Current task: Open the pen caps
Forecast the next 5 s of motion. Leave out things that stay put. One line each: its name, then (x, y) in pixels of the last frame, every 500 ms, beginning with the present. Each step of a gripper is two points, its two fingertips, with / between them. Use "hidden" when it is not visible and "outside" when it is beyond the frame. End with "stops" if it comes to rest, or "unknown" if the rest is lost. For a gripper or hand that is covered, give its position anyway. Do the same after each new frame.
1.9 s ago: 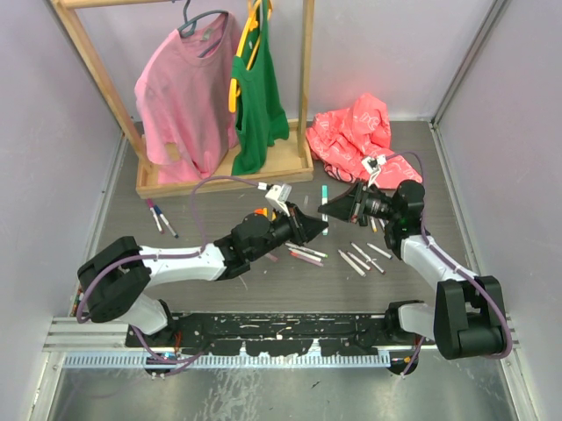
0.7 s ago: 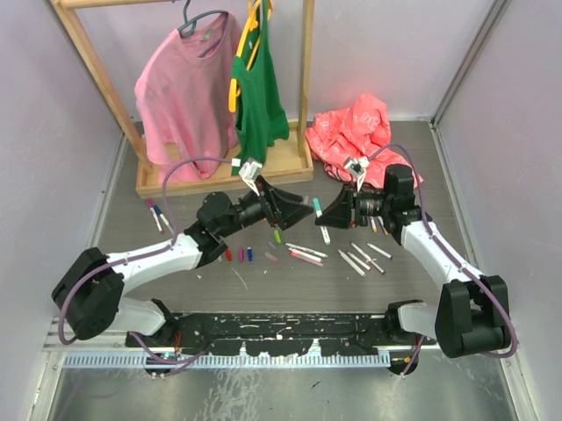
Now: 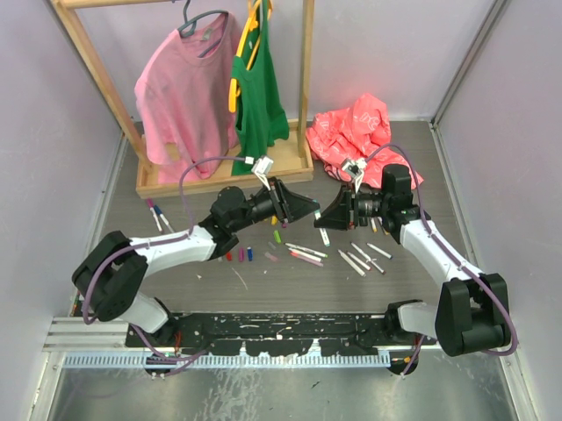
white marker with teal end: (321, 225) (321, 225) (321, 222) (319, 216) (319, 213) (332, 205) (385, 196) (412, 212) (417, 219) (412, 218) (412, 218)
robot's left gripper: (315, 202)/(319, 204) (320, 205)/(322, 206) (319, 201)/(320, 201) (314, 191)/(315, 192) (259, 115)/(260, 116) (258, 159)/(259, 160) (300, 212)/(301, 212) (320, 214)/(322, 215) (323, 211)/(325, 212) (320, 207)/(322, 207) (313, 204)/(315, 204)
robot's right gripper: (314, 224)/(314, 221) (313, 225)/(313, 223) (312, 226)/(312, 222) (311, 226)/(311, 224) (308, 226)/(307, 224) (326, 212)/(327, 209) (385, 206)/(388, 205) (416, 225)/(419, 224) (413, 228)/(416, 227) (407, 226)/(410, 226) (407, 226)/(410, 226)

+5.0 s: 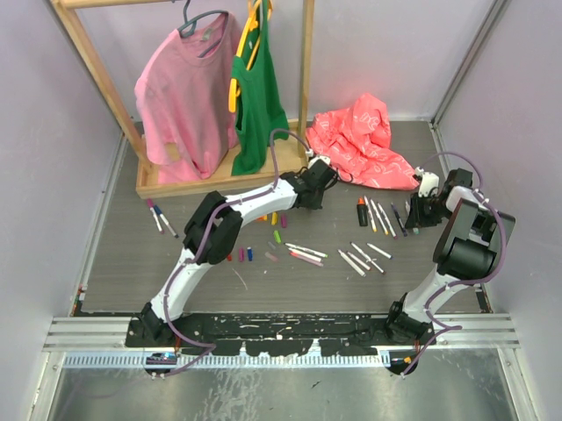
robot's left gripper: (313, 204)/(314, 205) (310, 205)/(313, 205) (309, 205)/(315, 206) (309, 207)/(315, 209) (300, 204)/(309, 207) (225, 213)/(250, 217) (168, 226)/(195, 215) (166, 235)/(187, 223) (168, 232)/(182, 224) (169, 230)/(178, 224) (169, 225)/(175, 221)
robot's right gripper: (406, 226)/(410, 226) (405, 226)/(410, 225) (405, 226)/(411, 225) (407, 222)/(414, 222) (410, 205)/(417, 203) (356, 194)/(364, 187) (352, 202)/(359, 195) stops

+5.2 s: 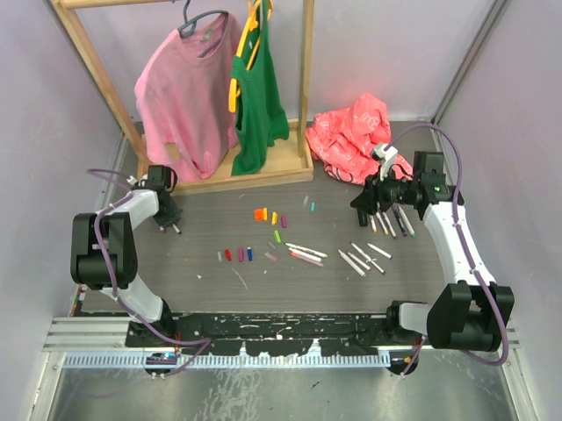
white marker with blue end: (170, 220) (190, 220) (237, 220) (291, 222) (318, 215) (324, 215) (324, 215) (325, 216) (326, 220) (326, 225) (326, 228)
dark blue pen cap: hidden hidden (234, 200) (291, 200) (317, 193) (322, 193) (323, 193) (323, 195) (321, 199) (320, 205) (320, 207)
robot's left gripper: (171, 224)/(173, 223) (186, 227)/(187, 226) (247, 224)/(248, 224) (301, 228)/(302, 229) (319, 220)/(320, 221) (325, 222)/(326, 222) (325, 220)/(327, 221) (324, 219)/(332, 224) (296, 208)/(311, 223) (309, 196)/(321, 214) (324, 207)/(329, 214)
robot's right gripper: (351, 203)/(359, 197) (348, 205)/(355, 198) (336, 215)/(340, 207) (330, 213)/(332, 203) (321, 216)/(322, 207) (321, 212)/(322, 206) (319, 213)/(320, 209) (318, 215)/(319, 213) (319, 217)/(319, 215) (319, 227)/(319, 225) (319, 229)/(319, 227)

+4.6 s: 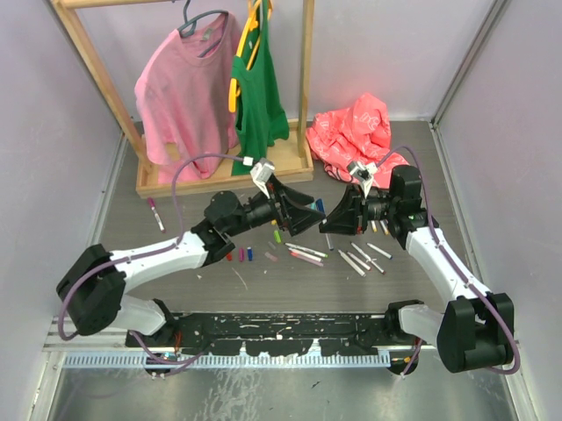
white marker with blue end: (326, 227) (326, 228) (325, 228) (322, 227) (335, 215) (371, 204) (402, 206) (418, 215) (420, 219) (416, 221) (415, 222)
dark blue pen cap: (320, 206) (320, 207) (319, 207) (289, 157) (275, 163) hidden hidden hidden hidden hidden hidden
robot's left gripper: (314, 200)/(325, 214) (325, 206)/(329, 213) (326, 208)/(326, 209) (308, 170)/(309, 171) (266, 148)/(267, 149) (305, 198)/(306, 198) (331, 198)/(332, 198) (333, 210)/(334, 211) (331, 214)/(332, 214) (331, 213)/(332, 213) (330, 209)/(331, 209)
robot's right gripper: (319, 228)/(319, 226) (319, 229)/(318, 227) (319, 230)/(318, 228) (315, 228)/(314, 225) (319, 218)/(319, 216) (368, 200)/(370, 198) (408, 211)/(411, 210) (418, 216)/(421, 215) (414, 220)/(417, 219) stops

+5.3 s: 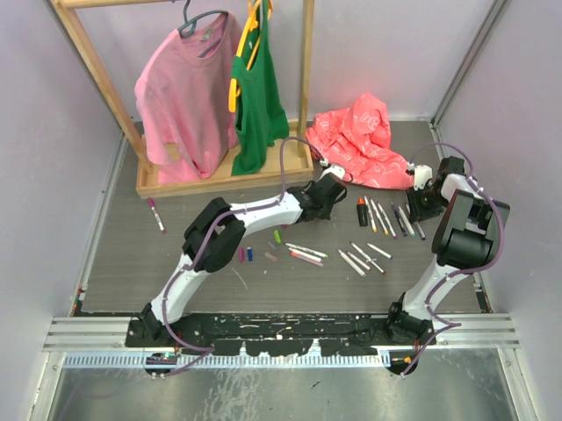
white marker with magenta cap: (156, 215) (156, 215) (156, 215) (156, 215) (156, 215) hidden hidden hidden (162, 214) (185, 212) (207, 210)
robot's left gripper: (323, 209)/(324, 210) (318, 208)/(323, 209) (316, 212)/(322, 214) (309, 206)/(319, 210) (241, 206)/(266, 210) (168, 227)/(195, 214) (151, 238)/(175, 219) (152, 234)/(174, 217) (162, 224)/(166, 221) (170, 228)/(171, 228) (213, 221)/(214, 220)
robot's right gripper: (411, 222)/(417, 220) (411, 220)/(417, 219) (411, 217)/(418, 215) (408, 199)/(416, 196) (368, 190)/(377, 182) (363, 198)/(372, 190) (362, 198)/(371, 190) (362, 199)/(371, 191) (362, 200)/(371, 192) (362, 201)/(370, 192) (359, 202)/(367, 194)

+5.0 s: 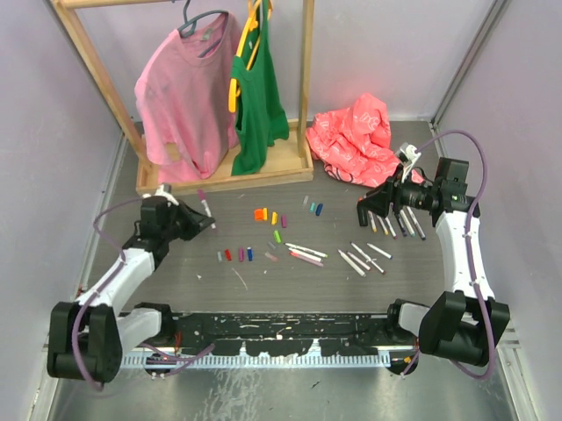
white marker with magenta cap: (207, 210) (278, 213) (319, 217) (327, 210) (330, 206) (329, 206) (329, 210) stops
robot's left gripper: (212, 222)/(213, 221) (277, 230)/(278, 230) (316, 233)/(317, 234) (327, 226)/(328, 226) (332, 219)/(334, 220) (321, 225)/(341, 234) (300, 217)/(316, 229) (306, 198)/(320, 209) (321, 198)/(328, 201) (323, 197)/(328, 199) (326, 197)/(327, 197)
robot's right gripper: (359, 202)/(367, 194) (350, 209)/(355, 200) (337, 214)/(339, 203) (330, 211)/(334, 202) (325, 210)/(326, 206) (324, 211)/(324, 210) (324, 217)/(324, 216) (324, 221)/(324, 219) stops

